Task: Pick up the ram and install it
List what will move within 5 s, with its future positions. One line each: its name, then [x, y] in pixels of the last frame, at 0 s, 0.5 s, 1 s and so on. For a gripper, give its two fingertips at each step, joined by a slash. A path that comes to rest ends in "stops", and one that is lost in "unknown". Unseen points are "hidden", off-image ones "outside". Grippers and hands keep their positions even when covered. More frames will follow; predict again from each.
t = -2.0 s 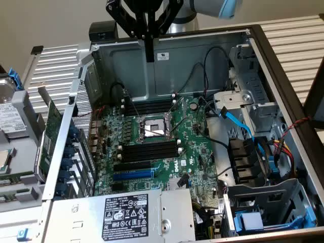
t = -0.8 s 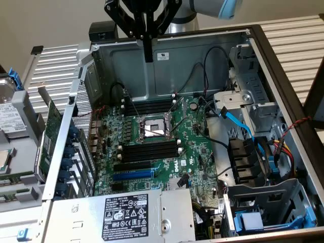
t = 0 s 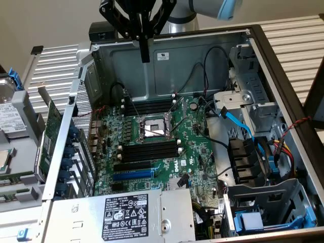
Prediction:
black two-finger gripper: [146, 62]/[146, 61] [140, 64]/[140, 62] [134, 65]/[134, 64] [127, 67]/[127, 65] [114, 71]/[115, 69] [101, 74]/[103, 72] [88, 78]/[90, 75] [75, 82]/[78, 79] [63, 85]/[66, 81] [51, 88]/[55, 84] [40, 90]/[43, 86]

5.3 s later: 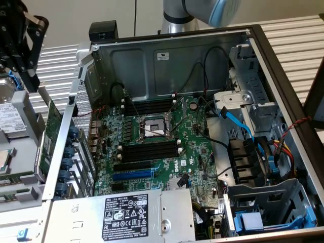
black two-finger gripper: [32, 92]/[36, 88] [25, 93]/[29, 89] [14, 95]/[19, 90] [2, 97]/[7, 92] outside outside outside outside outside outside outside

